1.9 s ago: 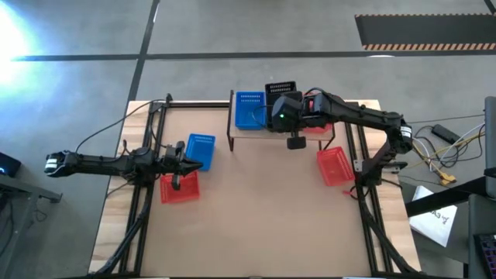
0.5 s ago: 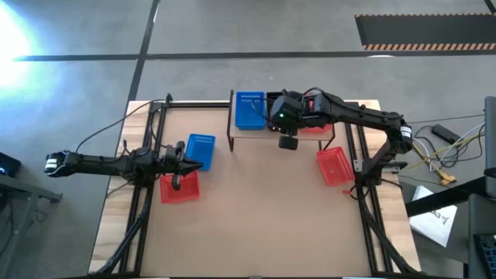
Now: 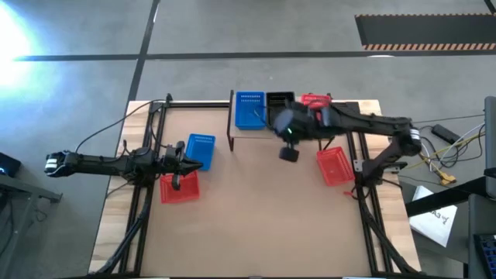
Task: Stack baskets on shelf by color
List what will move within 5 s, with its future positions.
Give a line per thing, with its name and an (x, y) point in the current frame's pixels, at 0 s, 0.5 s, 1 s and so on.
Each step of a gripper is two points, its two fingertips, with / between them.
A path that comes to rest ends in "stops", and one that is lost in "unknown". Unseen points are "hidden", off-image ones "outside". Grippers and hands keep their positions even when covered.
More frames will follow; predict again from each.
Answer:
red plastic basket: (335, 166) (335, 166) (335, 166) (336, 167) (327, 169) (322, 141) (317, 113) (315, 104) (315, 106) stops
robot's right gripper: (281, 133)/(281, 133) (318, 169)/(318, 169) (334, 185)/(336, 179) (336, 186)/(336, 182) (317, 198)/(317, 198) (300, 181)/(300, 181) (304, 131)/(304, 131) (310, 125)/(310, 125) (311, 124)/(311, 122) (311, 125)/(313, 119) (313, 121)/(314, 121)

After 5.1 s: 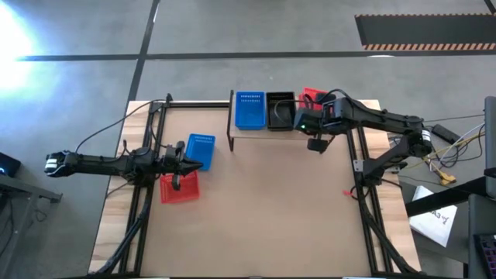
blue plastic basket: (199, 152) (199, 152) (199, 152) (199, 152) (199, 152) (200, 152) (200, 152) (202, 153) (204, 153) (228, 122) (247, 99)
robot's left gripper: (203, 165)/(203, 165) (203, 165)/(203, 165) (203, 165)/(203, 165) (203, 165)/(203, 165) (202, 156)/(202, 156) (214, 160)/(214, 160) (207, 165)/(207, 173) (209, 165)/(209, 166) (212, 168)/(212, 168) (240, 134)/(240, 134) (253, 111)/(253, 111)
robot's right gripper: (313, 121)/(313, 121) (311, 123)/(313, 118) (289, 148)/(291, 144) (283, 190)/(283, 188) stops

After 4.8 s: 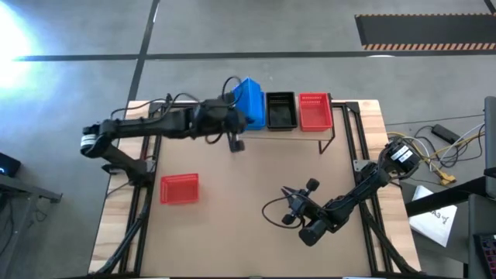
blue plastic basket: (247, 100) (246, 97) (248, 102) (250, 108) (250, 109) (247, 105) (248, 109) stops
robot's left gripper: (253, 116)/(253, 116) (253, 113)/(253, 113) (252, 119)/(252, 119) (252, 117)/(253, 122) (250, 120)/(250, 125) (249, 119)/(249, 119) (248, 121)/(248, 121) (247, 117)/(247, 127) (250, 121)/(250, 128) (247, 121)/(248, 127) (254, 119)/(255, 125)

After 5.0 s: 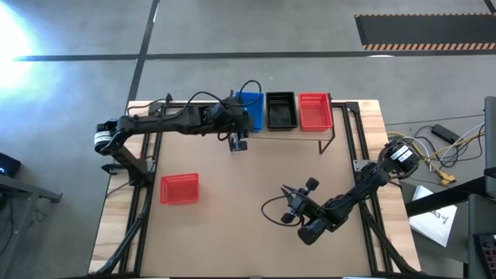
red plastic basket: (179, 189) (179, 189) (179, 189) (179, 189) (179, 189) (179, 189) (179, 189) (183, 188) (203, 186) (244, 194) (257, 195)
robot's left gripper: (254, 119)/(255, 125) (260, 117)/(260, 123) (232, 108)/(234, 114) (232, 111)/(234, 117) (220, 115)/(222, 121) (198, 172)/(199, 177) (189, 189)/(190, 198) (194, 196)/(193, 203) (214, 205)/(214, 206) (245, 215)/(245, 215) (252, 215)/(252, 215)
robot's right gripper: (282, 188)/(283, 186) (282, 188)/(283, 186) (282, 188)/(283, 187) (282, 188)/(283, 186) (282, 188)/(283, 186) (283, 187)/(284, 186) (283, 187)/(284, 186) (283, 187)/(284, 186) (283, 187)/(284, 186) (275, 210)/(275, 208) (267, 212)/(266, 206)

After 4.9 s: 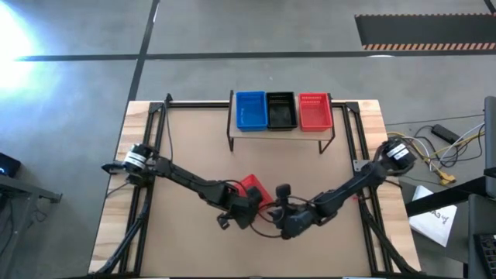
red plastic basket: (254, 195) (267, 192) (281, 189) (303, 146) (314, 106) (314, 102) (315, 106) (316, 109) (316, 111) stops
robot's left gripper: (251, 215)/(251, 215) (255, 212)/(252, 216) (246, 190)/(244, 201) stops
robot's right gripper: (268, 212)/(267, 206) (264, 210)/(264, 209) (282, 214)/(282, 214) (309, 173)/(309, 173) (325, 123)/(325, 123) (316, 122)/(316, 122) (320, 124)/(320, 124) (321, 124)/(322, 117) (303, 119)/(305, 114) (304, 106)/(304, 106) (298, 103)/(298, 103)

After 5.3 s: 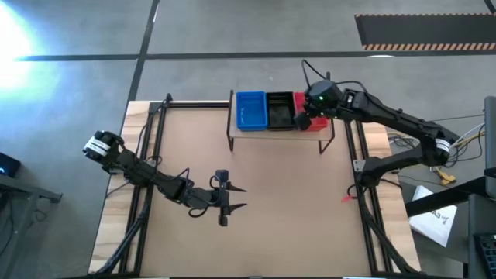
robot's left gripper: (247, 192)/(247, 203) (229, 153)/(231, 158) (227, 109)/(227, 109) (239, 103)/(239, 103) (237, 100)/(237, 100) (235, 100)/(235, 101) (223, 123)/(223, 123) (223, 156)/(223, 156) (213, 155)/(213, 155) (189, 149)/(189, 149) (193, 159)/(193, 159)
robot's right gripper: (302, 103)/(302, 103) (316, 105)/(316, 105) (337, 104)/(337, 104) (330, 113)/(330, 113) (328, 115)/(328, 115) (335, 111)/(335, 111) (317, 146)/(317, 146) (318, 195)/(318, 195) (321, 189)/(321, 189) (318, 183)/(318, 183) (317, 183)/(317, 183)

